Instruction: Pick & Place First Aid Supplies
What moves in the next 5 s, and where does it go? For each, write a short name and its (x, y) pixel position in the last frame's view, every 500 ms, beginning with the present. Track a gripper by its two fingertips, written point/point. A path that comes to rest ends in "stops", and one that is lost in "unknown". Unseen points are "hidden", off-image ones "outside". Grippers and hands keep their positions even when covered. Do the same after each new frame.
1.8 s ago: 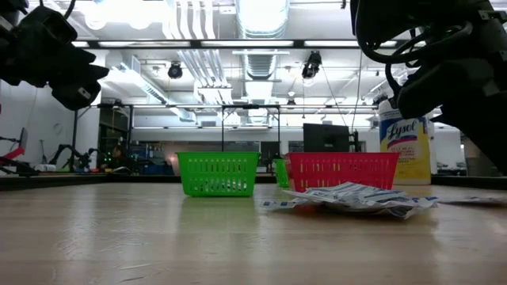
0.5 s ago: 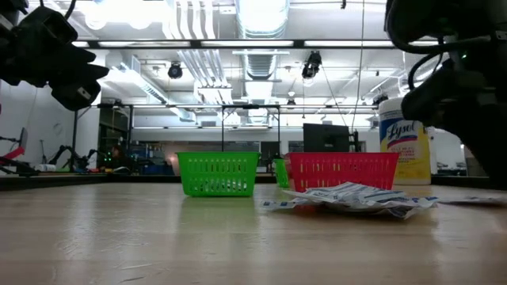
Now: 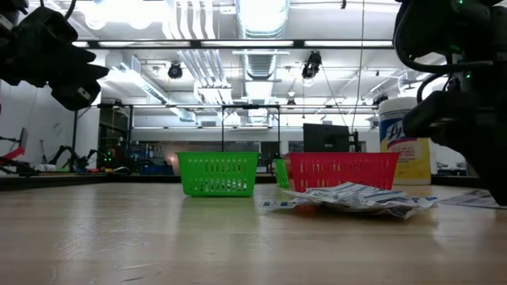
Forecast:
blue and white bandage strip: (478, 199) (487, 190) (487, 186) (483, 177) (408, 111) (317, 64) (316, 86) (340, 120) (327, 144) (324, 157) (327, 166)
robot's right gripper: outside outside outside outside (432, 126)/(432, 126) (328, 77)/(328, 77) (330, 93)/(330, 93) (358, 127)/(358, 127) (343, 154)/(343, 154) (336, 162)/(336, 162) (340, 165)/(343, 166)

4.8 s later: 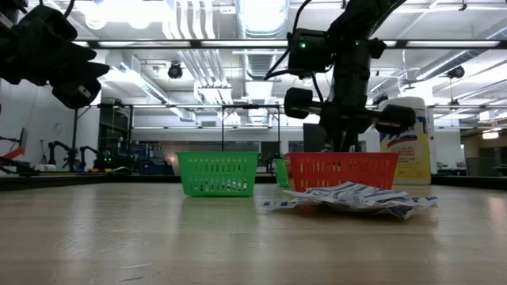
blue and white bandage strip: (326, 162) (328, 175) (329, 184) stops
blue and white bandage strip: (360, 191) (360, 191) (360, 191) (360, 191) (360, 191) (361, 191) (362, 192) (365, 195) (365, 194) (364, 188) (361, 160)
robot's left gripper: (104, 73)/(94, 62) (104, 73)/(94, 62) (104, 73)/(94, 62) (104, 73)/(94, 62) (104, 75)/(94, 63) (96, 66)/(81, 56) stops
robot's right gripper: (338, 163)/(338, 163) (334, 162)/(344, 164) (333, 92)/(339, 99) (369, 116)/(374, 123) (360, 163)/(370, 170) (352, 170)/(363, 176) (346, 183)/(358, 190) (353, 190)/(361, 195) (350, 186)/(354, 189) (345, 180)/(345, 180) (355, 140)/(355, 140)

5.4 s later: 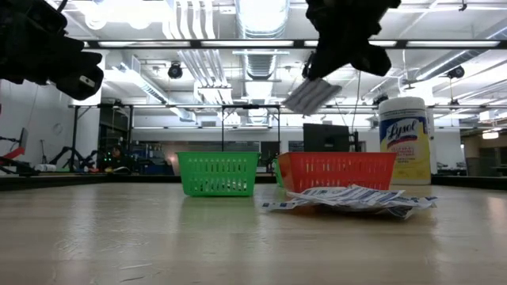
blue and white bandage strip: (311, 97) (320, 125) (328, 153) (331, 167) (332, 173) (333, 178) stops
robot's right gripper: (314, 81)/(314, 81) (315, 118)/(315, 118) (329, 149)/(329, 149) (337, 154)/(337, 154) (334, 154)/(340, 154) (324, 79)/(329, 85) (373, 30)/(374, 42) (366, 113)/(373, 121) (351, 158)/(363, 163) (349, 169)/(363, 174) (358, 182)/(371, 186)

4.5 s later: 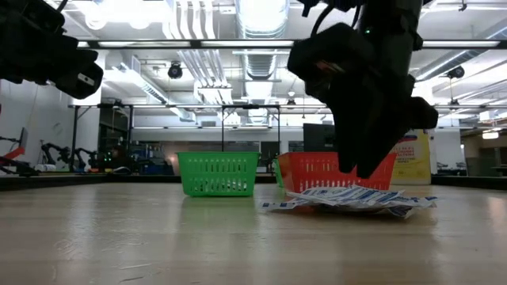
blue and white bandage strip: (352, 196) (351, 196) (351, 197) (350, 198) (350, 196) (349, 191) (320, 122) (304, 91) (316, 123) (332, 154) (329, 167)
robot's right gripper: (349, 169)/(363, 174) (358, 182)/(371, 186) (353, 185)/(365, 189) (354, 186)/(361, 189) (363, 192)/(363, 193) (360, 168)/(360, 168) (353, 102)/(353, 102) (316, 63)/(316, 63) (340, 111)/(340, 111) (348, 141)/(348, 141) (343, 150)/(343, 151)

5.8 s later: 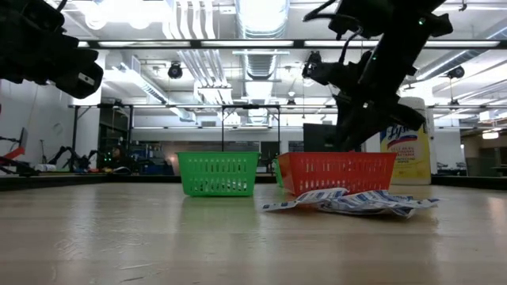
blue and white bandage strip: (383, 200) (383, 200) (383, 200) (383, 200) (383, 200) (383, 200) (384, 200) (387, 197) (390, 194) (388, 187) (386, 169)
blue and white bandage strip: (306, 199) (306, 199) (306, 199) (306, 199) (306, 199) (306, 199) (306, 199) (307, 199) (309, 199) (309, 200) (305, 188)
robot's right gripper: (337, 146)/(345, 149) (319, 112)/(325, 115) (287, 48)/(290, 51) (304, 3)/(306, 11) (318, 29)/(321, 38) (362, 95)/(364, 101) (378, 117)/(380, 127) (378, 188)/(379, 188) (385, 199)/(385, 198) (390, 201)/(390, 201) (400, 187)/(400, 187)

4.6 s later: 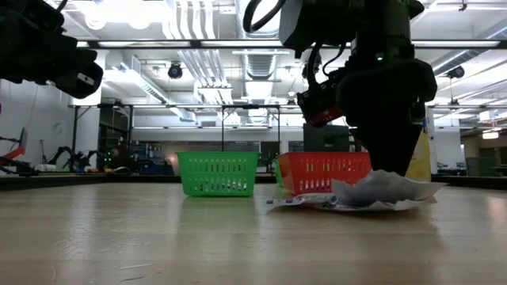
blue and white bandage strip: (387, 187) (386, 164) (387, 102) (322, 77) (325, 106) (329, 139) (333, 158) (335, 166) stops
blue and white bandage strip: (309, 200) (304, 184) (317, 183) (327, 196) stops
robot's right gripper: (390, 201)/(390, 201) (396, 172)/(396, 172) (391, 122)/(391, 122) (335, 79)/(335, 79) (339, 104)/(339, 104) (347, 141)/(347, 141) (351, 147)/(351, 147) (346, 148)/(355, 148) (332, 136)/(347, 138) (338, 105)/(349, 111) (342, 105)/(357, 113)

